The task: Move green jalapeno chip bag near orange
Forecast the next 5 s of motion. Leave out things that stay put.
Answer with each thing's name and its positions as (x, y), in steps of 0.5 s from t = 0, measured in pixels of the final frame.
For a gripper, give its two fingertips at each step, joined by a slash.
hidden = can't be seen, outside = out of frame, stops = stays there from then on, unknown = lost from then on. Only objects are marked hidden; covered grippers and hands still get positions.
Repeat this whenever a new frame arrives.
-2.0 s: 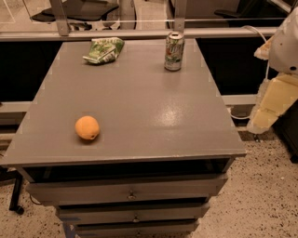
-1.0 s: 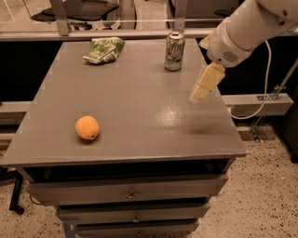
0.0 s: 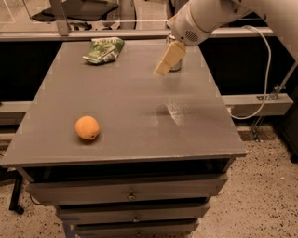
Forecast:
robot gripper: (157, 74)/(167, 23) (136, 70)/(148, 24) (116, 67)/(129, 25) (100, 65)/(114, 26) (96, 67)/(110, 31) (96, 66)/(108, 33) (97, 59)/(105, 40) (100, 53)/(104, 45) (101, 50)/(103, 46) (101, 47)/(103, 44) (101, 47)/(102, 44)

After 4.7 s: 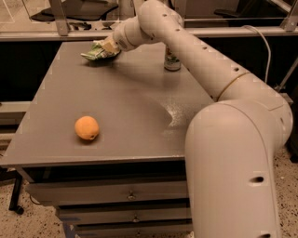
green jalapeno chip bag: (101, 50) (101, 55) (102, 61) (106, 68) (114, 77) (124, 85) (133, 94) (132, 101) (128, 107) (123, 113) (122, 115)
robot gripper: (101, 46)/(103, 43) (101, 48)/(103, 46) (101, 53)/(103, 50) (109, 59)/(110, 56) (119, 67)/(120, 64) (130, 76)/(132, 73) (139, 86)/(140, 82) (137, 94)/(139, 90) (131, 101)/(133, 97) (125, 106)/(127, 102) (125, 108)/(127, 104)

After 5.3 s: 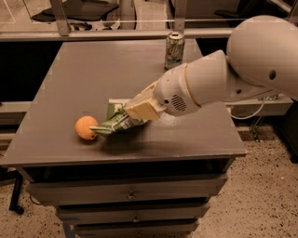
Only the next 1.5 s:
green jalapeno chip bag: (122, 117) (126, 123) (127, 125) (127, 125)
robot gripper: (124, 110)/(126, 105) (125, 125)/(143, 87) (139, 125)/(168, 68) (172, 104)/(198, 50)

